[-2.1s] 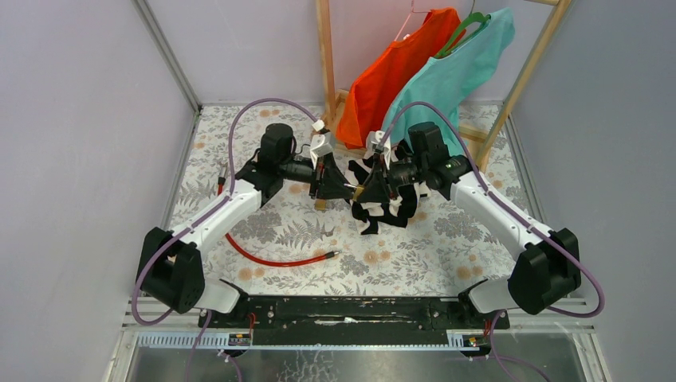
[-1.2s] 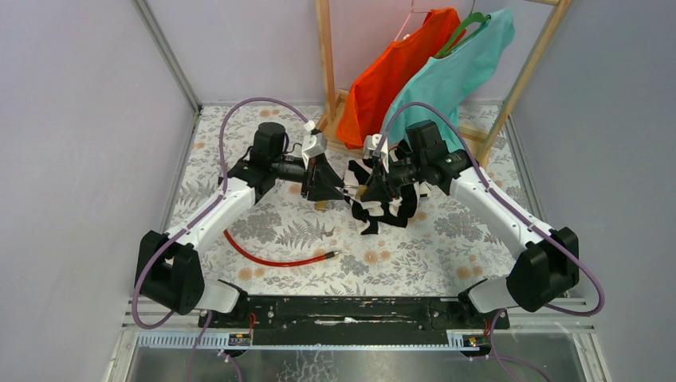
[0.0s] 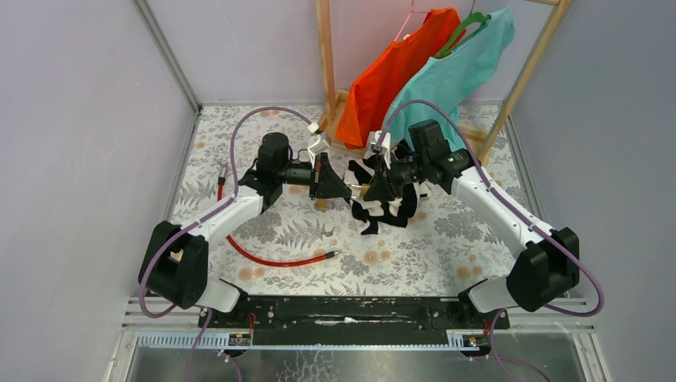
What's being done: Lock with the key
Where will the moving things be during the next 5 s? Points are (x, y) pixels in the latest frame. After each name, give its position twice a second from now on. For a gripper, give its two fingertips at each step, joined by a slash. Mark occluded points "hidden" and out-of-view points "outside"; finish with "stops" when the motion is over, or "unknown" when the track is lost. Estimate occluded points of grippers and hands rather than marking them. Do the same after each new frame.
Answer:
brass padlock: (363, 191) (366, 195) (368, 198) (371, 201) (371, 196) (369, 197) (369, 200) (368, 205) (370, 207) (372, 212) (376, 219)
robot's left gripper: (353, 193)/(353, 193) (358, 197)/(358, 197) (365, 205)/(365, 205) (366, 204)/(366, 204) (360, 197)/(360, 197) (360, 198)/(360, 198) (361, 200)/(361, 200) (361, 209)/(361, 209) (363, 208)/(363, 208) (367, 213)/(367, 213) (373, 221)/(373, 221)
robot's right gripper: (363, 197)/(363, 193) (366, 202)/(366, 198) (369, 207)/(370, 203) (372, 207)/(373, 202) (373, 201)/(373, 196) (370, 204)/(369, 199) (369, 206)/(369, 202) (368, 214)/(368, 210) (369, 213)/(369, 209) (371, 217)/(372, 214) (376, 225)/(377, 222)

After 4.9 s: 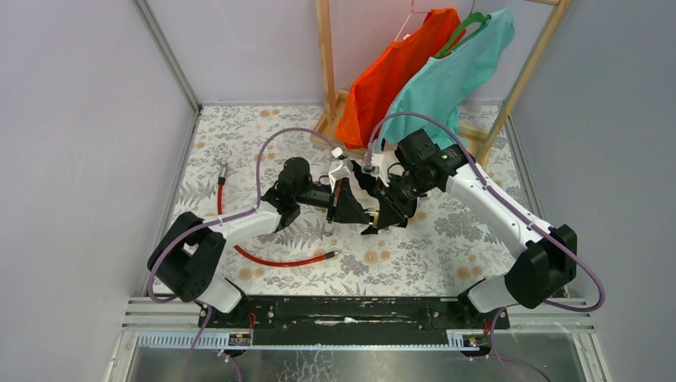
brass padlock: (375, 218) (375, 214) (373, 207) (371, 204) (368, 206) (365, 199) (365, 195) (357, 187) (331, 164) hidden hidden
robot's left gripper: (372, 221)/(372, 221) (377, 222)/(377, 222) (373, 202)/(373, 202) (360, 204)/(360, 204) (356, 203)/(356, 203) (355, 198)/(355, 198) (355, 194)/(355, 194) (351, 191)/(351, 191) (308, 169)/(308, 169) (283, 190)/(283, 190) (280, 200)/(288, 206)
robot's right gripper: (375, 225)/(376, 221) (380, 225)/(381, 221) (374, 204)/(376, 192) (379, 195)/(383, 173) (381, 205)/(383, 186) (379, 205)/(379, 194) (378, 200)/(378, 200) (400, 198)/(400, 198) (368, 232)/(368, 232) (361, 234)/(361, 234) (354, 229)/(354, 229)

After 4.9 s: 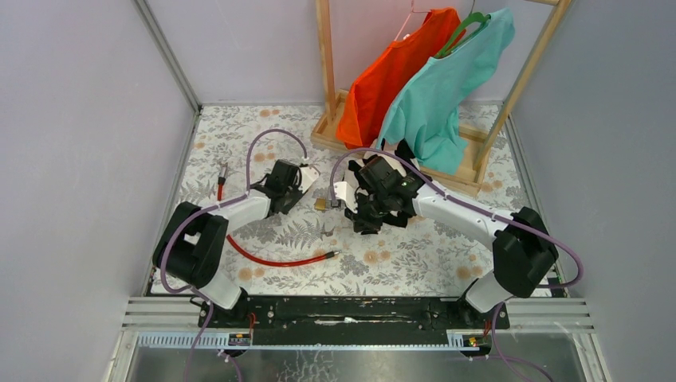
red cable lock: (246, 253) (246, 253) (246, 253) (246, 253) (246, 253) (246, 253) (242, 261) (262, 261) (286, 257) (283, 254) (289, 257)
robot's left gripper: (281, 197)/(287, 202) (271, 193)/(289, 208) (221, 168)/(249, 173) (209, 170)/(238, 172) (211, 182)/(233, 184) (214, 172)/(225, 174) (219, 181)/(225, 181) (258, 168)/(263, 169) (270, 150)/(275, 151) (232, 140)/(237, 139) (260, 171)/(264, 169)
robot's right gripper: (355, 230)/(355, 230) (339, 223)/(339, 223) (302, 228)/(302, 228) (292, 235)/(297, 225) (323, 221)/(331, 203) (333, 227)/(339, 209) (335, 224)/(341, 206) (343, 203)/(352, 187) (334, 186)/(343, 169) stops

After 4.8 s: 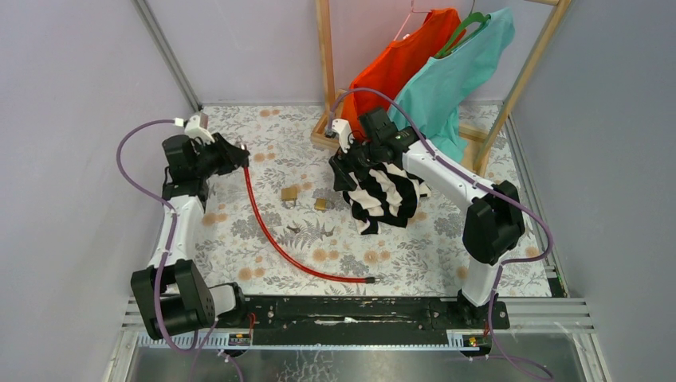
red cable lock: (281, 251) (300, 265) (310, 270) (312, 271) (312, 271) (312, 271) (312, 271) stops
robot's left gripper: (243, 151)/(247, 150) (287, 179)/(290, 178) (303, 177)/(305, 180) (312, 182)/(313, 186) (314, 185)/(315, 189) (314, 185)/(315, 189) (311, 180)/(315, 193) (301, 177)/(309, 196) (309, 184)/(315, 198) (317, 187)/(319, 192) (313, 184)/(314, 189)
robot's right gripper: (335, 188)/(345, 172) (336, 196)/(344, 181) (321, 179)/(328, 164) (313, 180)/(316, 169) (312, 185)/(313, 177) (311, 187)/(312, 182) (313, 186)/(314, 182) (313, 183)/(317, 181) (314, 180)/(318, 178) (314, 179)/(319, 177) (324, 185)/(328, 168)

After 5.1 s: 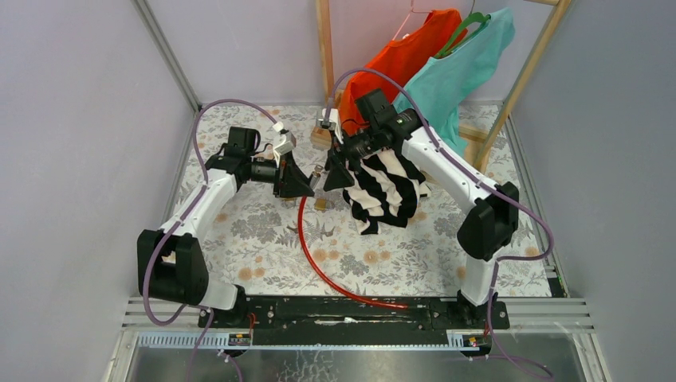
robot's right gripper: (324, 189)/(325, 170) (322, 190)/(319, 171) (315, 192)/(313, 185) (312, 188)/(313, 184) (308, 185)/(312, 184) (310, 180)/(319, 177) (319, 186)/(322, 172) (319, 185)/(318, 174) (318, 183)/(317, 178) stops

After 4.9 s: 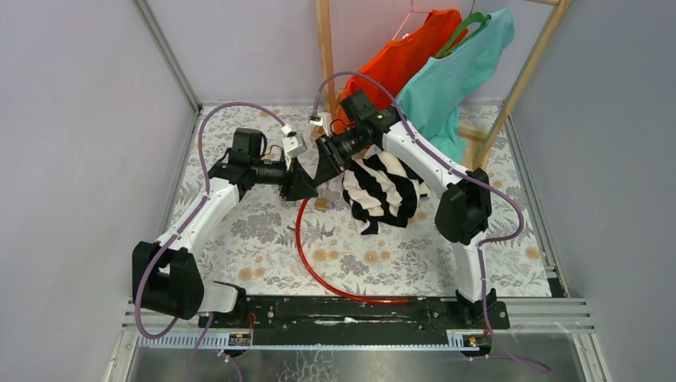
red cable lock: (312, 271) (313, 271) (313, 271) (313, 266) (307, 256) (297, 251) (293, 248) (299, 264) (317, 279) (345, 282) (354, 274)
orange shirt on pink hanger: (389, 75) (389, 75) (389, 75) (393, 75) (403, 75) (400, 78) stops
robot's left gripper: (316, 183)/(319, 192) (316, 188)/(319, 198) (317, 192)/(319, 197) (316, 193)/(318, 197) (281, 172)/(285, 175) (268, 167)/(274, 168) (266, 164)/(271, 165) (276, 177)/(281, 179) (307, 208)/(310, 212) (341, 210)/(344, 213) (330, 187)/(335, 188)
robot's right gripper: (315, 184)/(318, 182) (316, 182)/(318, 180) (315, 182)/(318, 179) (317, 183)/(324, 176) (368, 192)/(379, 178) (386, 263)/(388, 245) (388, 286)/(383, 266) (387, 253)/(388, 238) (392, 239)/(402, 221) (410, 233)/(423, 216) (426, 223)/(443, 208)

